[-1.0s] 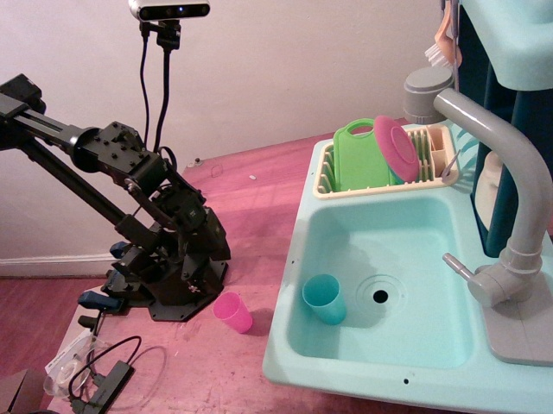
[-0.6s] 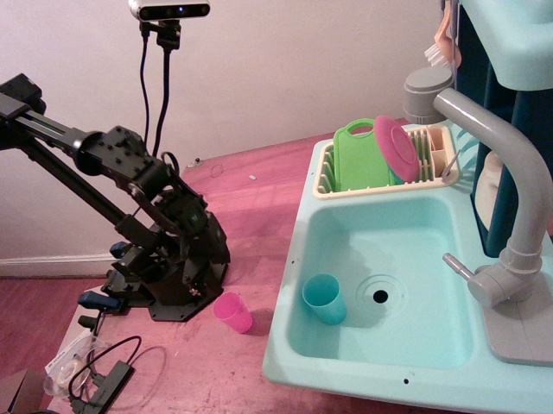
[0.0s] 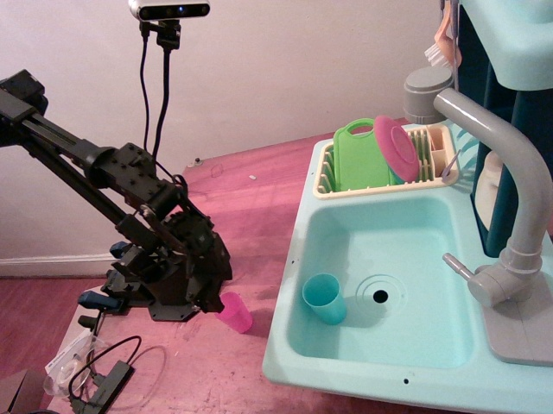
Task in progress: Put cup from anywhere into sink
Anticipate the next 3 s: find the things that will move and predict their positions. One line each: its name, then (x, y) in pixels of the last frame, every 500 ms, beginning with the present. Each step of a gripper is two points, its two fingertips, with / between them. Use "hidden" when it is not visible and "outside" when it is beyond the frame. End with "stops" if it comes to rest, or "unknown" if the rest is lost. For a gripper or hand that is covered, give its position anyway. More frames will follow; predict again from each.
pink plastic cup: (232, 312) (246, 323) (250, 323) (252, 330) (251, 309) (258, 240) (320, 241)
black robot gripper: (219, 310)/(225, 292) (230, 331)/(235, 313) (232, 333)/(235, 320) (235, 329)/(236, 323) (233, 305)/(235, 300) (234, 237)/(236, 231) (292, 235)/(294, 229)

